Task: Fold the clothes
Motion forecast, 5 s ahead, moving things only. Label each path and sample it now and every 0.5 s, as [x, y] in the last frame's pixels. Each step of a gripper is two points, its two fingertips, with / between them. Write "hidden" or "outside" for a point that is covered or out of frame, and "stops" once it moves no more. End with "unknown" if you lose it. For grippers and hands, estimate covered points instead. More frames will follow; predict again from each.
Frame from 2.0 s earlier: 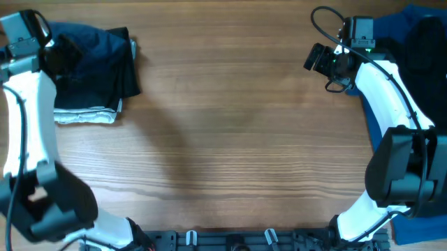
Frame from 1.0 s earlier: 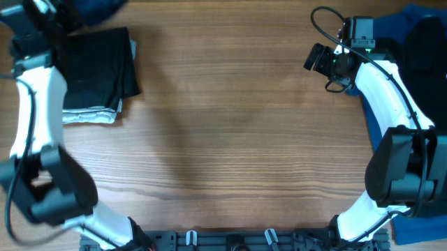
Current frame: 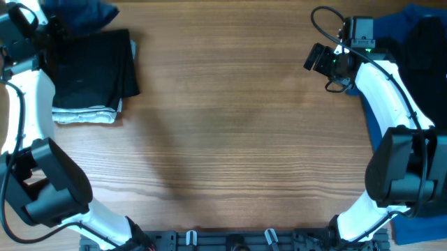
folded dark blue garment: [75, 17] [84, 35] [89, 54] [90, 63] [85, 66] stops
robot's left gripper: [57, 16]/[58, 15] [70, 35]/[71, 34] [85, 63]/[86, 63] [96, 95]/[109, 79] [70, 46]/[70, 46] [52, 62]/[52, 62] [57, 95]/[57, 95] [44, 64]/[44, 64] [107, 82]/[107, 82] [124, 90]/[124, 90] [51, 58]/[51, 58]

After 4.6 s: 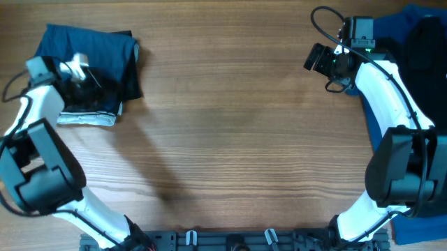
robot's left gripper: [118, 80]/[118, 80] [43, 62]/[43, 62] [51, 92]/[51, 92] [50, 47]/[50, 47] [98, 42]/[122, 20] stops
robot's right gripper: [308, 61]/[336, 75] [308, 61]/[336, 75] [308, 61]/[336, 75] [308, 61]/[336, 75] [308, 61]/[336, 75] [308, 61]/[336, 75] [307, 61]/[335, 75] [303, 34]/[341, 41] [359, 120]/[402, 119] [349, 121]/[379, 126] [332, 121]/[368, 118]

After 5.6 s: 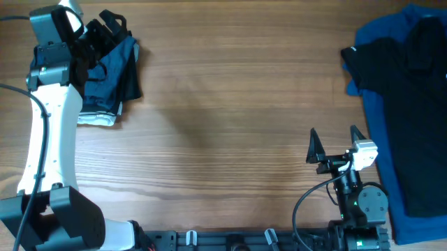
robot's left gripper: [99, 42]/[123, 20] [99, 42]/[123, 20] [99, 42]/[123, 20] [101, 48]/[125, 26] [93, 62]/[125, 43] [104, 142]/[137, 132] [115, 129]/[144, 124] [118, 133]/[146, 126] [115, 136]/[145, 130] [113, 133]/[150, 133] [112, 132]/[151, 133]

